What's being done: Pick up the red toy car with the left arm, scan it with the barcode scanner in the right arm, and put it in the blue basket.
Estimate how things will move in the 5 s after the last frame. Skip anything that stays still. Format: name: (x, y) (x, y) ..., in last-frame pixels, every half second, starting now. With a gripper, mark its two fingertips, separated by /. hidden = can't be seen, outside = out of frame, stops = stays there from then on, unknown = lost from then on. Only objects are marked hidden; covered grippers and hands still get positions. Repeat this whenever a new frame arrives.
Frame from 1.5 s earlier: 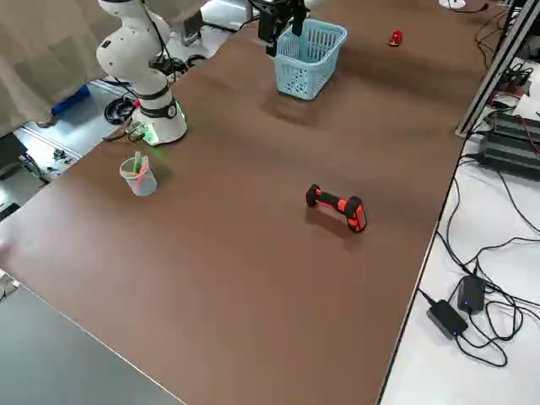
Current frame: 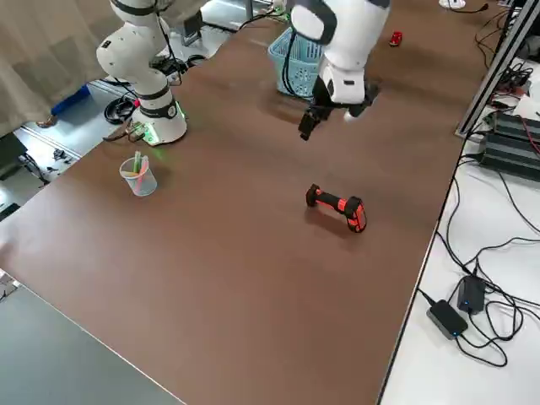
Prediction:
red toy car: (396, 38) (396, 38) (396, 38) (396, 38) (396, 38) (397, 37) (400, 34) (410, 23) (399, 19) (392, 17) hidden
black and orange barcode scanner: (339, 208) (339, 208) (339, 208) (339, 208) (339, 208) (339, 208) (339, 207) (339, 207) (345, 162) (346, 123) (340, 94)
robot's left gripper: outside outside (404, 14)/(389, 7) (404, 26)/(389, 20) (403, 33)/(388, 27) (400, 39)/(389, 35) (405, 35)/(397, 33) (415, 24)/(405, 22) (408, 22)/(397, 20) (391, 17)/(380, 15) (384, 20)/(373, 17)
robot's right gripper: (306, 138)/(324, 120) (319, 176)/(335, 158) (325, 201)/(340, 183) (327, 206)/(341, 189) (329, 208)/(342, 193) (333, 207)/(341, 197) (333, 207)/(340, 199) (334, 206)/(340, 199) (343, 178)/(349, 171) (338, 106)/(345, 97) (322, 70)/(328, 59)

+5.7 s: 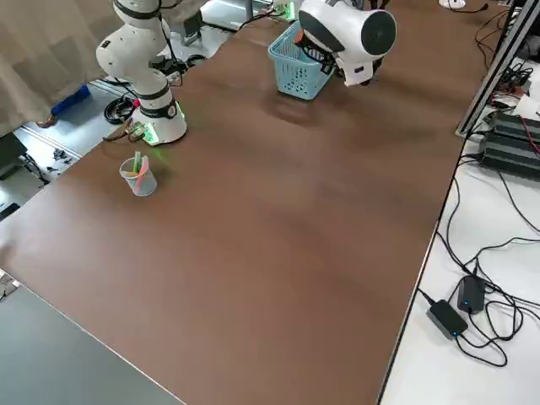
black and orange barcode scanner: (331, 54) (342, 32) (347, 26) (352, 19) (350, 29) (342, 49) (334, 69) (336, 121) (341, 154) (346, 181) (351, 208)
robot's left gripper: (369, 25)/(359, 22) (368, 25)/(357, 22) (366, 25)/(356, 22) (366, 25)/(355, 22) (366, 25)/(355, 22) (366, 25)/(355, 22) (359, 23)/(348, 20) (326, 27)/(317, 23) (313, 42)/(306, 37) (308, 57)/(301, 52) (303, 64)/(297, 58)
robot's right gripper: (326, 56)/(332, 44) (335, 35)/(340, 23) (339, 27)/(344, 15) (342, 27)/(347, 15) (338, 31)/(343, 19) (333, 29)/(339, 17) (334, 66)/(340, 54) (334, 122)/(340, 113) (347, 165)/(353, 156) (349, 194)/(354, 185) (349, 207)/(354, 198)

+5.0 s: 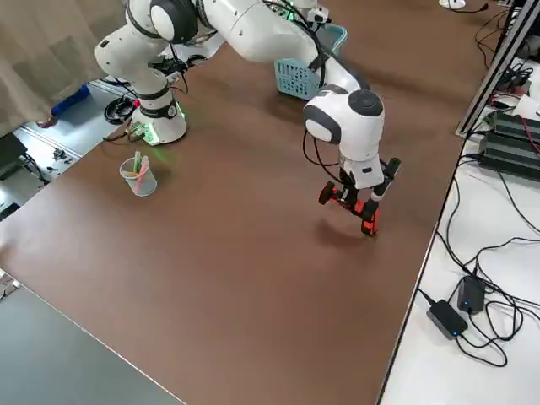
black and orange barcode scanner: (351, 208) (348, 212) (348, 215) stops
robot's left gripper: (303, 64)/(297, 58) (302, 70)/(297, 64) (303, 74)/(298, 68) (303, 76)/(298, 71) (305, 77)/(298, 68) (308, 70)/(300, 61) (329, 38)/(318, 31) (366, 8)/(354, 0) outside outside outside
robot's right gripper: (349, 207)/(354, 198) (345, 213)/(350, 205) (346, 215)/(350, 206) (346, 217)/(350, 208) (345, 217)/(349, 209) (343, 220)/(352, 202) (355, 210)/(365, 187) (359, 161)/(371, 137) (335, 105)/(352, 81) (303, 52)/(324, 29) (292, 56)/(313, 34)

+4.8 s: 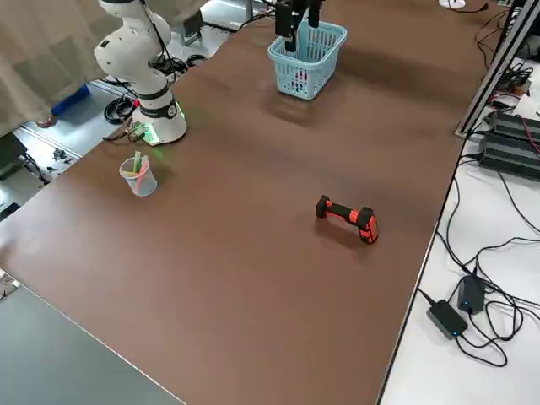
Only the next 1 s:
robot's right gripper: (292, 51)/(313, 29) (293, 66)/(314, 44) (286, 66)/(307, 43)

